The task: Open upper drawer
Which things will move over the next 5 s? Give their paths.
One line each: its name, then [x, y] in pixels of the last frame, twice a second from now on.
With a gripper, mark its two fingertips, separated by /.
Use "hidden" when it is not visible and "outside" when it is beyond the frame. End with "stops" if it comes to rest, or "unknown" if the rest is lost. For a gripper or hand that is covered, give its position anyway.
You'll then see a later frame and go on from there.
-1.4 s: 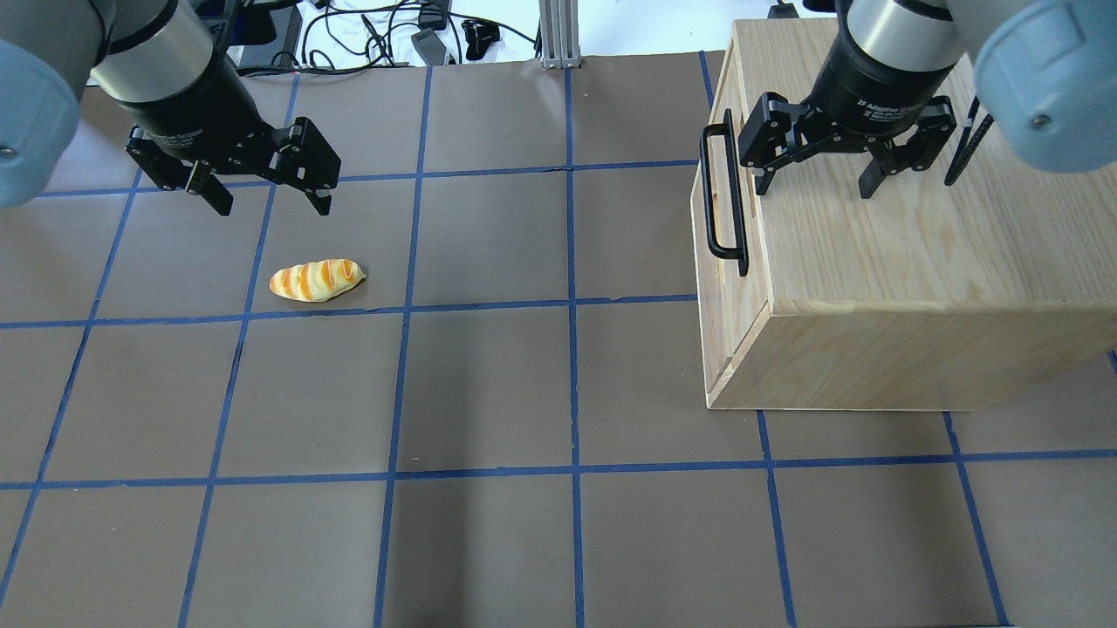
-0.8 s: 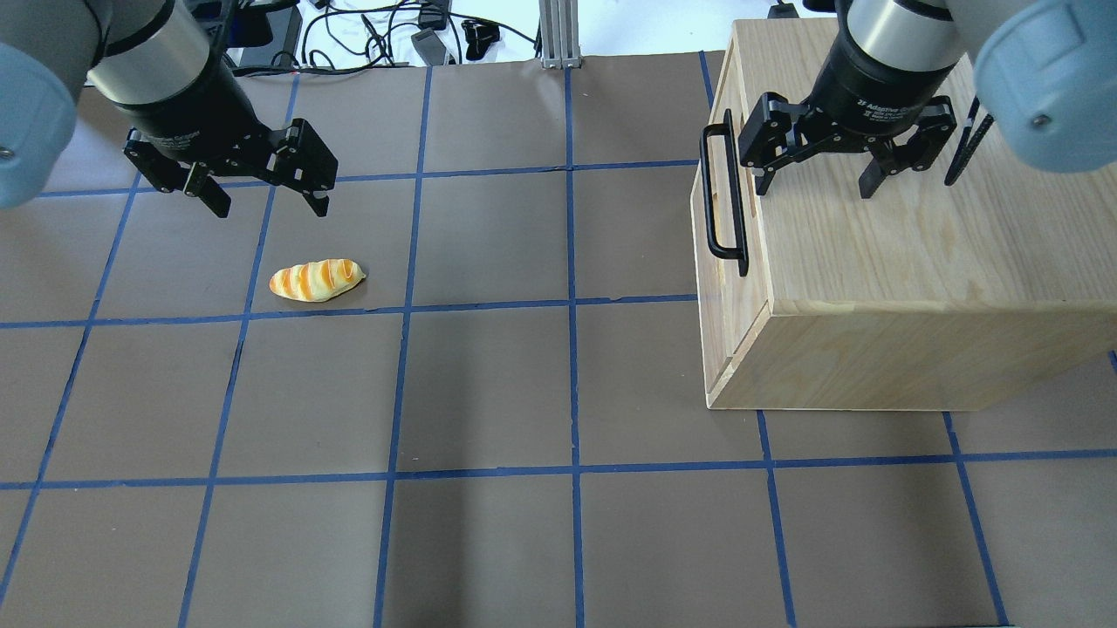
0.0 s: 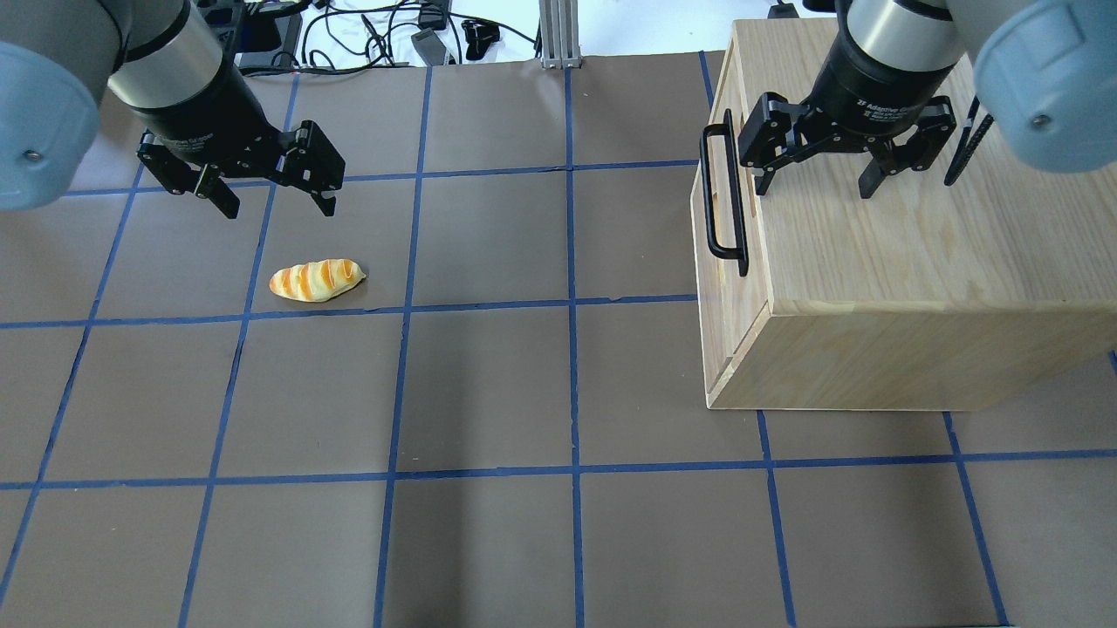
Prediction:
robot's left gripper: [240, 212]/[328, 209] [266, 211]/[350, 205] [336, 188]/[415, 175] [416, 188]/[491, 171] [506, 190]/[579, 165] [577, 209]/[648, 179] [616, 225]/[687, 194] [640, 231]/[711, 199] [652, 237]/[724, 204] stops

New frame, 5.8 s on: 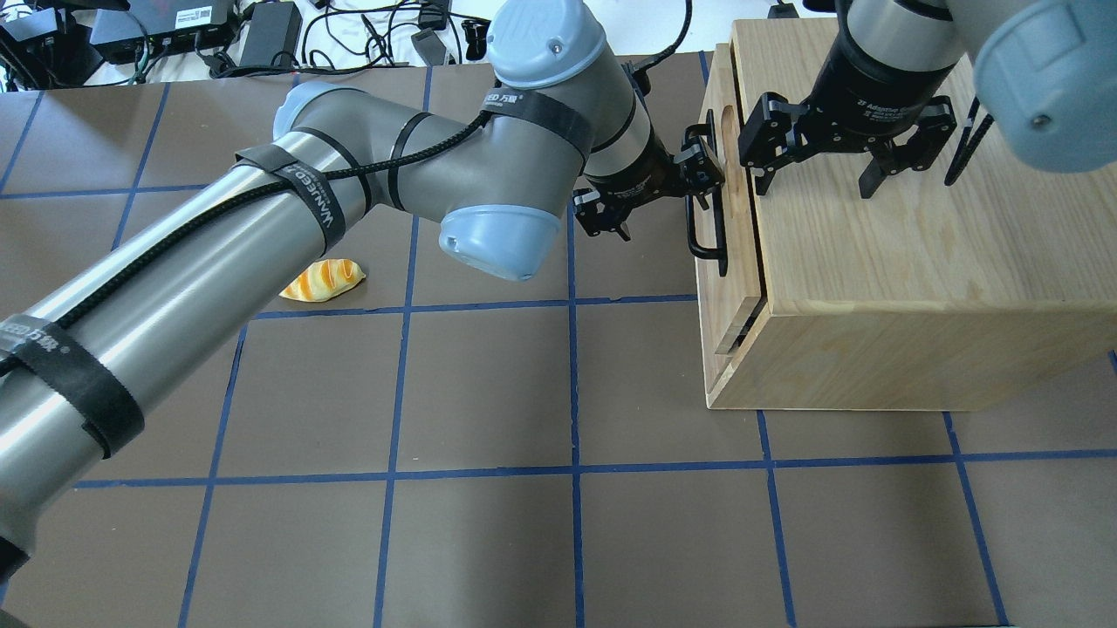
wooden drawer with black handle: [853, 197] [850, 197] [833, 198] [807, 199] [778, 199] [751, 199] [733, 199] [717, 200] [703, 201] stops
robot's left gripper: [629, 233]/[700, 205] [624, 229]/[695, 200] [609, 222]/[680, 193] [581, 211]/[651, 182] [550, 201]/[619, 171] [525, 192]/[594, 162] [493, 183]/[562, 154] [470, 182]/[540, 154] [465, 181]/[535, 153] [436, 155]/[510, 126] [328, 125]/[409, 108]

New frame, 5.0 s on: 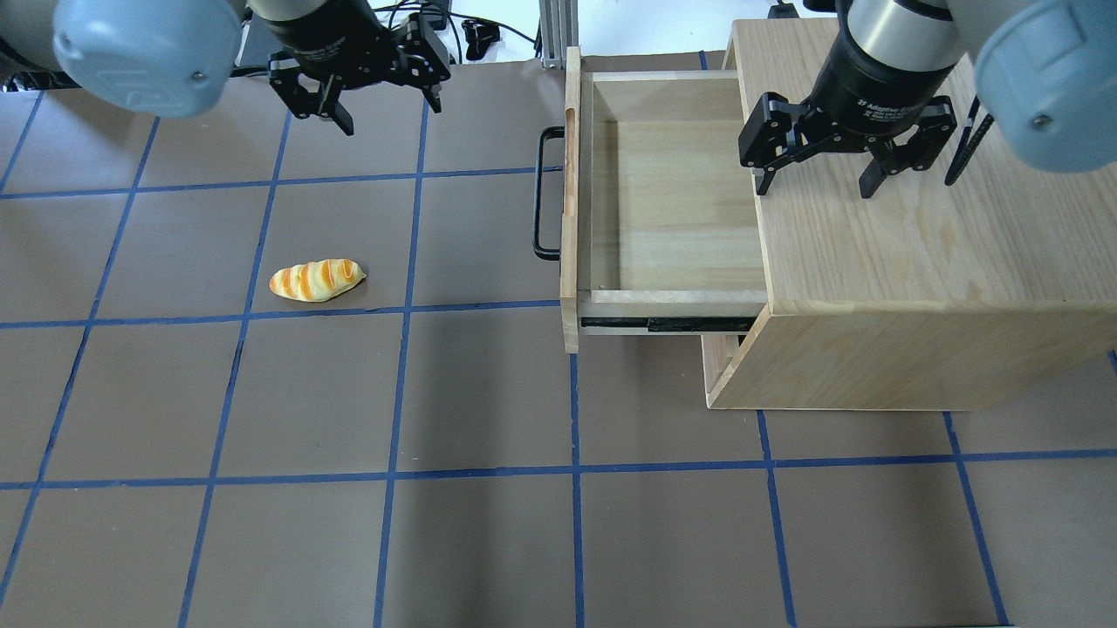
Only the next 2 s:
robot's left gripper: [326, 125]/[407, 108] [210, 131]/[294, 130] [186, 149]/[276, 147] [218, 156]/[310, 153] [228, 168]/[319, 165]

